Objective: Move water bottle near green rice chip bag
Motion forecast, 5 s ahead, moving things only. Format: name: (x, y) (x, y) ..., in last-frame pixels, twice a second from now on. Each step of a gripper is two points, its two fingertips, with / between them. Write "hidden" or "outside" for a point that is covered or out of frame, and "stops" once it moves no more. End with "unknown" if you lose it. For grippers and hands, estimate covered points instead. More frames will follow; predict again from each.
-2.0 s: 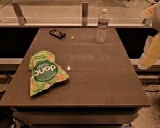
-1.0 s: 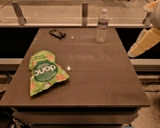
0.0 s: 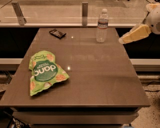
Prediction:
robot gripper with yellow fingers: (120, 41)/(147, 6) (117, 38)/(142, 7) (114, 34)/(137, 8) (111, 33)/(132, 8) (107, 32)/(126, 10) (104, 30)/(122, 8) (101, 29)/(118, 9) (100, 28)/(117, 11) (99, 27)/(113, 14) (98, 27)/(111, 14) (96, 28)/(112, 12)

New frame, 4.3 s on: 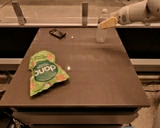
clear plastic water bottle: (102, 26) (102, 26) (102, 26) (102, 27) (102, 27) (101, 27) (100, 27) (99, 28) (97, 29) (95, 30) (93, 33)
robot gripper with yellow fingers: (99, 26)/(110, 15) (97, 27)/(112, 13) (96, 27)/(110, 13) (95, 26)/(105, 15) (96, 24)/(102, 17) (96, 24)/(100, 19) (95, 24)/(99, 19) (93, 25)/(97, 19) (91, 26)/(96, 20) (89, 27)/(94, 21) (87, 31)/(92, 24)

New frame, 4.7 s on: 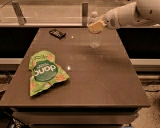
clear plastic water bottle: (95, 31) (92, 35) (89, 39) (87, 43) (84, 47) (81, 49) (78, 51) stops
robot gripper with yellow fingers: (89, 27)/(94, 22) (86, 32)/(91, 25) (83, 36)/(88, 29) (80, 41)/(86, 33) (77, 44)/(84, 36) (73, 47)/(80, 39) (70, 48)/(77, 40) stops

